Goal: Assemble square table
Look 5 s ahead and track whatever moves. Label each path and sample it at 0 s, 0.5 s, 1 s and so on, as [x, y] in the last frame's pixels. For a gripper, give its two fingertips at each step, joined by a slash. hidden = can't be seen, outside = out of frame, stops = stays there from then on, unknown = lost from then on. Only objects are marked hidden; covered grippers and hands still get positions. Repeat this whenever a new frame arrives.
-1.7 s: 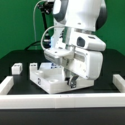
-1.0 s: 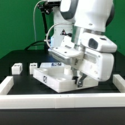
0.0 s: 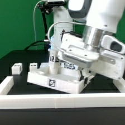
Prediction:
white square tabletop with legs: [58, 78] [56, 78] [57, 81] [53, 82] [60, 83] [65, 84] [71, 83] [82, 82] [83, 82] [88, 80] [89, 82]
gripper: [85, 83]/[83, 82] [84, 83]/[83, 83] [86, 83]/[84, 83] [75, 84]/[73, 83] [87, 84]/[85, 84] [91, 85]/[89, 84] [98, 83]/[96, 83] [107, 83]/[105, 83] [108, 84]/[106, 84] [115, 82]/[113, 81] [114, 83]/[105, 81]

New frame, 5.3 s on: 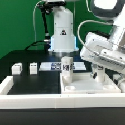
gripper: [114, 85]/[96, 79] [115, 68]/[94, 61] [104, 62]/[83, 55] [104, 62]/[82, 55] [86, 61]/[72, 55] [83, 60]/[74, 56] [70, 54]/[75, 52] [48, 54]/[61, 53] [34, 54]/[51, 54] [35, 54]/[54, 56] [28, 58]/[46, 56]

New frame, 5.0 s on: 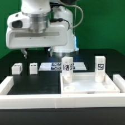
white table leg: [34, 69] [34, 69] [34, 69] [34, 69] [34, 69] [34, 69] [34, 69] [34, 69] [34, 69] [35, 69] [36, 66]
gripper: [28, 58]/[46, 56] [27, 59]/[45, 56] [28, 62]/[45, 59] [25, 64]/[42, 62] [26, 64]/[43, 63] [27, 67]/[43, 66] [29, 67]/[44, 65] [26, 69]/[42, 66] [29, 69]/[39, 67] [31, 69]/[38, 67] [35, 62]/[42, 60]

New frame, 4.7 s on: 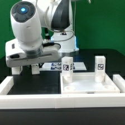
white table leg: [35, 69] [37, 64] [38, 60] [35, 56] [28, 54] [30, 54] [40, 53] [44, 52] [54, 56] [66, 59] [75, 60]
gripper: [31, 68]/[38, 67] [36, 57]/[43, 56] [34, 59]/[42, 57] [33, 57]/[41, 56] [24, 52]/[33, 52] [24, 54]/[32, 54] [37, 49]/[47, 48] [38, 50]/[48, 49] [47, 56]/[57, 54] [72, 55]/[82, 53] [65, 55]/[76, 54]

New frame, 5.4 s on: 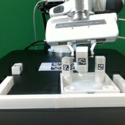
white square tabletop with legs: [88, 84] [88, 84] [88, 84] [88, 84] [88, 84] [91, 83] [93, 83] stops
white table leg: [82, 61] [92, 63] [103, 66] [108, 69] [109, 71] [111, 72] [113, 73] [114, 73] [114, 73] [113, 73] [112, 73]
gripper: [79, 57]/[89, 56] [93, 60]/[104, 59] [98, 63]/[109, 62] [105, 66]/[116, 65] [104, 68]/[114, 67] [104, 69]/[114, 68] [108, 71]/[118, 70] [108, 71]/[119, 69] [108, 71]/[119, 69] [106, 72]/[120, 70] [97, 72]/[119, 69]

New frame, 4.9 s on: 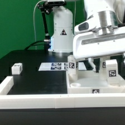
gripper: [101, 72]/[123, 69] [90, 62]/[114, 59] [96, 65]/[120, 60] [98, 65]/[121, 59] [102, 69]/[124, 64] [107, 70]/outside [108, 69]/outside [103, 68]/[123, 64] [108, 68]/[118, 66] [109, 68]/[118, 67] [107, 68]/[117, 67]

